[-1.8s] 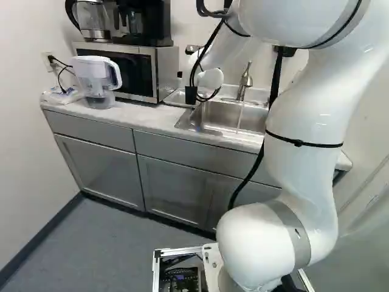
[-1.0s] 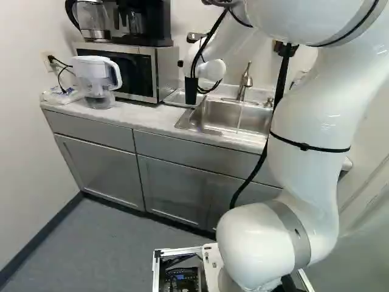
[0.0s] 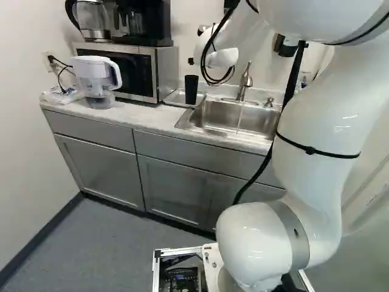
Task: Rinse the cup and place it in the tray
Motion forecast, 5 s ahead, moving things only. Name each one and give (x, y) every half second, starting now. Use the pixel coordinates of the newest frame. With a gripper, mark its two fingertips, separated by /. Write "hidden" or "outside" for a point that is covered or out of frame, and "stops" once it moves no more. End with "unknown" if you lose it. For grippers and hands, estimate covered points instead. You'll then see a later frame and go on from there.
robot gripper: (191, 64)/(212, 75) (199, 63)/(221, 75) (208, 62)/(229, 75) (216, 59)/(237, 73) (220, 57)/(241, 72) (221, 57)/(241, 71) (225, 53)/(244, 69) (226, 53)/(244, 68) (226, 53)/(244, 68) (226, 54)/(244, 69) (226, 56)/(244, 70)

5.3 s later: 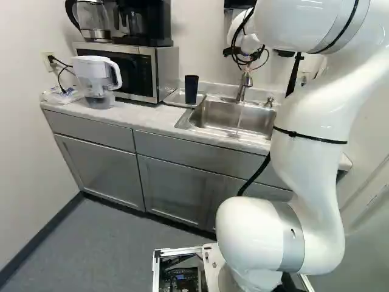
robot gripper: (226, 57)/(244, 70) (225, 58)/(244, 71) (224, 60)/(243, 71) (222, 61)/(242, 72) (220, 60)/(240, 71) (217, 59)/(239, 71) (212, 61)/(235, 72) (209, 66)/(235, 74) (209, 72)/(236, 77) (210, 80)/(239, 82) (213, 84)/(243, 86)

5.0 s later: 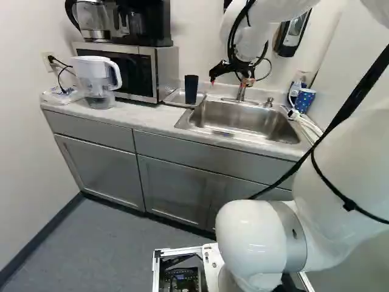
metal faucet handle: (247, 69) (247, 69) (247, 69) (247, 69) (247, 69) (246, 68) (245, 68) (243, 67) (240, 67) (238, 67) (236, 67)
robot gripper: (213, 84)/(243, 86) (218, 85)/(248, 88) (220, 86)/(250, 89) (222, 86)/(253, 89) stops

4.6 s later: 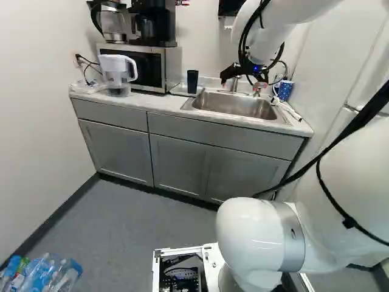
robot gripper: (224, 86)/(254, 89) (224, 86)/(254, 89) (224, 86)/(254, 89) (224, 86)/(254, 89) (224, 86)/(254, 89) (223, 87)/(253, 91) (220, 93)/(249, 100) (216, 99)/(244, 110) (212, 106)/(239, 121) (208, 116)/(235, 137) (204, 127)/(231, 154)

